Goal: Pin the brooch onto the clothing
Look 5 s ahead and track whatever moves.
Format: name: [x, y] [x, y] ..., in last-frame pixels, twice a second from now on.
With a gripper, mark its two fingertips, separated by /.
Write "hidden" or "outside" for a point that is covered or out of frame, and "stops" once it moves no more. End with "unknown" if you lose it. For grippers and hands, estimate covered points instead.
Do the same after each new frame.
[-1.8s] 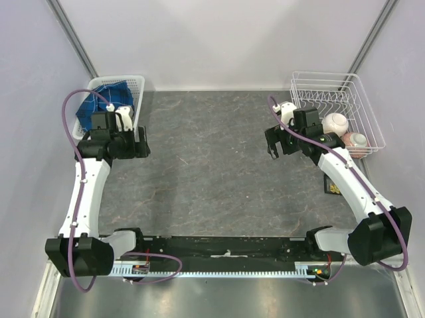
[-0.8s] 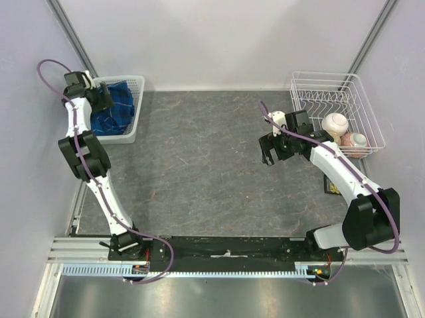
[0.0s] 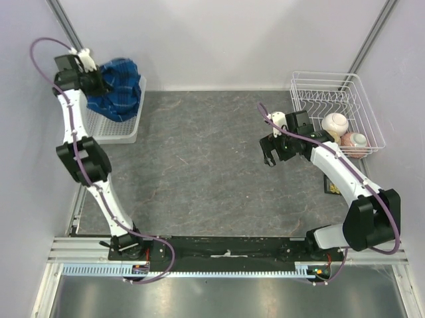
blue plaid shirt: [115, 90] [166, 130] [209, 163] [210, 163] [210, 163] [206, 163] [199, 164] [197, 160] [198, 164] [204, 184] [207, 188]
robot's left gripper: [111, 89]/[111, 89] [164, 59]/[164, 59] [158, 132]/[169, 142] [206, 155]/[208, 177] [237, 157]/[237, 157] [152, 132]/[152, 132] [148, 205]/[148, 205] [148, 195]/[148, 195] [122, 154]/[122, 154] [124, 186]/[134, 192] [177, 139]/[186, 148]
robot's right gripper: [265, 162]/[283, 152] [266, 156]/[285, 146] [267, 161]/[285, 149] [264, 168]/[281, 159] [275, 163]/[294, 157] [262, 161]/[279, 154] [238, 170]/[251, 159] [236, 173]/[236, 173] [271, 129]/[271, 129] [285, 182]/[285, 182] [282, 178]/[282, 178]

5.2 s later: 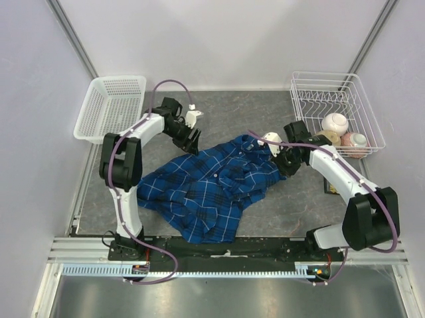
blue plaid shirt: [207, 188] [205, 193] [204, 197] [203, 199] [203, 199] [203, 199] [200, 199] [199, 199] [202, 191] stops
robot's left gripper: [189, 148]/[198, 155] [191, 142]/[191, 142] [163, 200]/[166, 211] [182, 155]/[192, 163] [199, 168]/[207, 168] [207, 165]/[207, 165] [190, 188]/[190, 188] [184, 203]/[184, 203] [194, 192]/[194, 192] [182, 177]/[182, 196] [201, 154]/[195, 168]
robot's right gripper: [281, 174]/[281, 174] [276, 146]/[276, 146] [285, 195]/[291, 177] [253, 168]/[264, 163] [237, 177]/[249, 177] [241, 185]/[241, 185] [247, 176]/[253, 160] [255, 200]/[258, 184] [257, 142]/[257, 142] [268, 172]/[268, 172] [268, 173]/[268, 173]

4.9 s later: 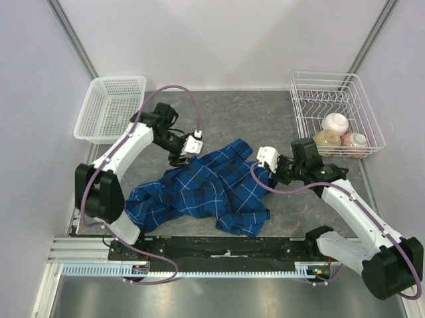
blue plaid shirt: [205, 189] [205, 189] [205, 189] [201, 165] [196, 106] [197, 125] [202, 143] [211, 161] [216, 170] stops
robot's left gripper: [198, 154]/[193, 169] [214, 166]/[205, 178] [206, 175]/[206, 176] [144, 101]/[144, 101] [90, 66]/[90, 66] [37, 79]/[37, 79] [73, 69]/[73, 69] [121, 104]/[142, 108] [133, 116]/[152, 125] [125, 171]/[137, 175] [123, 188]/[126, 190]
robot's right gripper: [268, 174]/[268, 174] [267, 172]/[267, 172] [267, 172]/[267, 172] [274, 121]/[274, 121] [296, 52]/[296, 52] [331, 57]/[331, 57] [303, 50]/[303, 50] [250, 95]/[269, 86] [258, 125]/[275, 114] [245, 151]/[256, 142] [242, 155]/[251, 149]

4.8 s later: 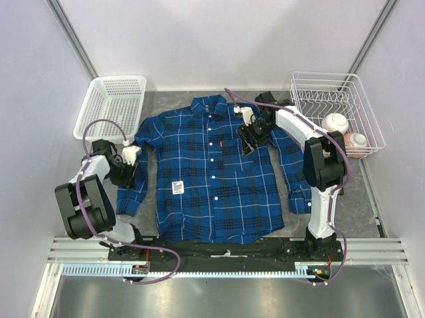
blue plaid shirt: [216, 170] [214, 170] [214, 170] [214, 170] [215, 170] [215, 170] [215, 170] [216, 168] [220, 166] [221, 166] [224, 167]
robot's left gripper: [129, 186]/[135, 188] [97, 188]/[105, 191] [132, 150]/[144, 157] [145, 171]/[147, 172] [178, 147]/[185, 157] [188, 162]/[195, 169] [188, 163]/[195, 169] [188, 162]/[195, 169] [187, 162]/[194, 167] [187, 161]/[193, 166] [192, 159]/[198, 164]
robot's right gripper: [243, 155]/[252, 148] [242, 156]/[251, 150] [244, 156]/[252, 151] [257, 160]/[265, 156] [277, 156]/[289, 146] [294, 198]/[301, 186] [293, 215]/[298, 200] [289, 179]/[289, 179] [350, 103]/[350, 103] [371, 113]/[371, 113] [384, 120]/[384, 120]

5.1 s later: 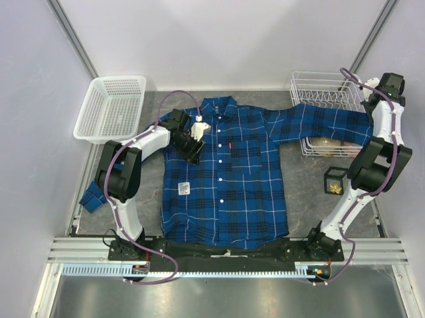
robot's left gripper: [192, 158]/[199, 164] [177, 138]/[189, 146] [154, 166]/[160, 169] [157, 158]/[162, 160] [151, 159]/[153, 159] [166, 155]/[174, 163] [186, 217]/[185, 225] [196, 186]/[197, 207] [204, 149]/[212, 165] [208, 144]/[216, 159] [208, 144]/[215, 159]
robot's right gripper: [380, 122]/[382, 121] [356, 115]/[381, 105] [272, 151]/[279, 141] [265, 181]/[270, 174] [273, 177]/[278, 171] [271, 172]/[278, 161] [293, 171]/[303, 162] [338, 181]/[354, 176] [333, 193]/[351, 191] [330, 191]/[346, 190] [325, 190]/[341, 191]

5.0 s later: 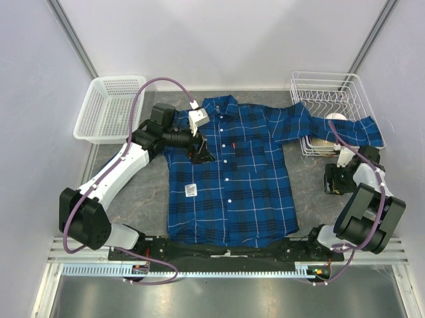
robot's right gripper: [324, 190]/[341, 190] [327, 185]/[345, 185] [327, 184]/[343, 185] [328, 184]/[340, 185] [328, 184]/[338, 185] [327, 184]/[338, 185] [326, 184]/[337, 184] [327, 183]/[334, 183] [325, 180]/[341, 181] [323, 187]/[340, 188] [324, 188]/[338, 189]

